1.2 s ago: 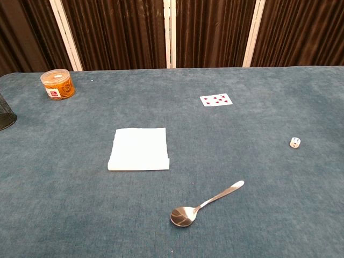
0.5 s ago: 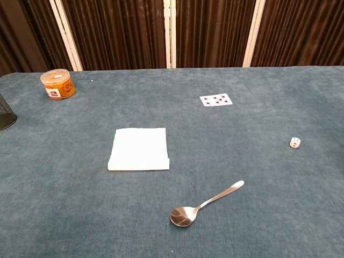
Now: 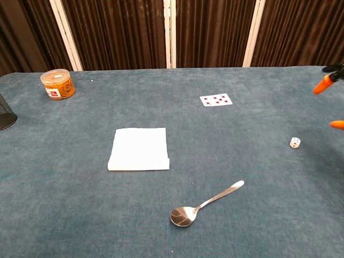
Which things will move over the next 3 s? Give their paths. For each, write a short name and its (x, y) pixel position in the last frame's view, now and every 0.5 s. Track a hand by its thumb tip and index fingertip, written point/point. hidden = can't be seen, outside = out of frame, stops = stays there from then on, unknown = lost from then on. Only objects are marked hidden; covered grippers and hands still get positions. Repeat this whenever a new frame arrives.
white die: (295, 142) (295, 142) (295, 142) (295, 142) (294, 143) (295, 123) (299, 114)
robot hand with orange fingertips: (331, 124)/(315, 92) (300, 140)/(290, 116) (292, 147)/(288, 130) (294, 146)/(293, 136) (292, 145)/(292, 138) (292, 126)/(291, 119) (308, 96)/(302, 84)

